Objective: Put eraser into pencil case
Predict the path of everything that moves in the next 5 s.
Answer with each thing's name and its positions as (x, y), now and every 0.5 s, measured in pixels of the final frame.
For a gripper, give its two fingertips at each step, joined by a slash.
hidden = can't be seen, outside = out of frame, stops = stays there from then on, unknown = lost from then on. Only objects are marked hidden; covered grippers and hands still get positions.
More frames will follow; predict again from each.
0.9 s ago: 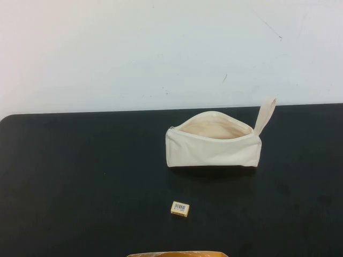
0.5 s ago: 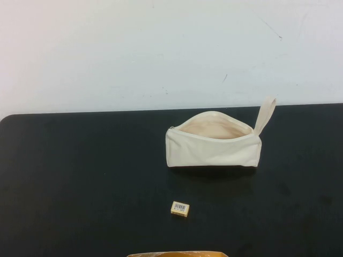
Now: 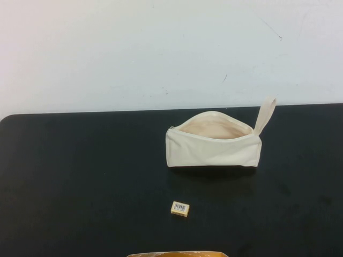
robot's left gripper: outside outside outside outside outside (42, 187)/(42, 187) (101, 172)/(101, 172) (161, 189)/(172, 195) (166, 200)/(191, 213) (172, 203)/(185, 210) (196, 118)/(210, 124)

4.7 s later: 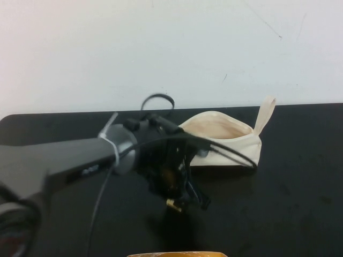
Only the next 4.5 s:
robot's left gripper: (173, 197)/(185, 204) (212, 94)/(226, 99) (211, 100)/(225, 103) (198, 111)/(218, 116) (156, 79)/(156, 79) (65, 161)/(65, 161) (18, 198)/(18, 198) outside outside outside

